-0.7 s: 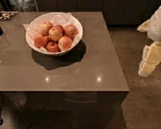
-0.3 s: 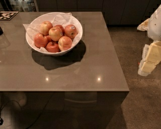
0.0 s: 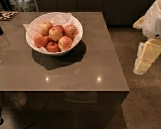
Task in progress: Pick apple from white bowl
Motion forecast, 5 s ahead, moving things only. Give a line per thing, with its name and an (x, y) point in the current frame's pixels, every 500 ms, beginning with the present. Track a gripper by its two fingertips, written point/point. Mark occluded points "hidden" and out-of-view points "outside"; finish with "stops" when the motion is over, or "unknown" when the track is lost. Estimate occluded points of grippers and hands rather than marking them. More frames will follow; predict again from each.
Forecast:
robot gripper: (138, 72)/(134, 26) (122, 68)/(114, 17) (113, 63)/(105, 11) (104, 55)/(99, 5) (95, 43)/(91, 2) (89, 35)/(86, 0) (80, 31)/(79, 0) (69, 30)/(70, 1) (65, 37)/(66, 4) (60, 39)/(62, 7) (52, 38)/(55, 7)

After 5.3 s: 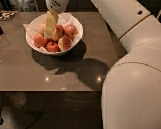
yellow-red apple with sticker: (56, 34) (56, 34) (56, 34) (56, 34) (56, 34) (56, 34) (56, 34) (56, 34) (55, 34) (53, 31) (52, 24)
robot gripper: (48, 37)/(50, 8) (49, 37)/(52, 11) (50, 37)/(54, 14) (50, 40)/(56, 18) (51, 42)/(57, 20) (53, 44)/(58, 23) (54, 42)/(58, 26) (55, 41)/(57, 28) (54, 40)/(57, 28) (52, 38)/(55, 25) (52, 31)/(54, 19)

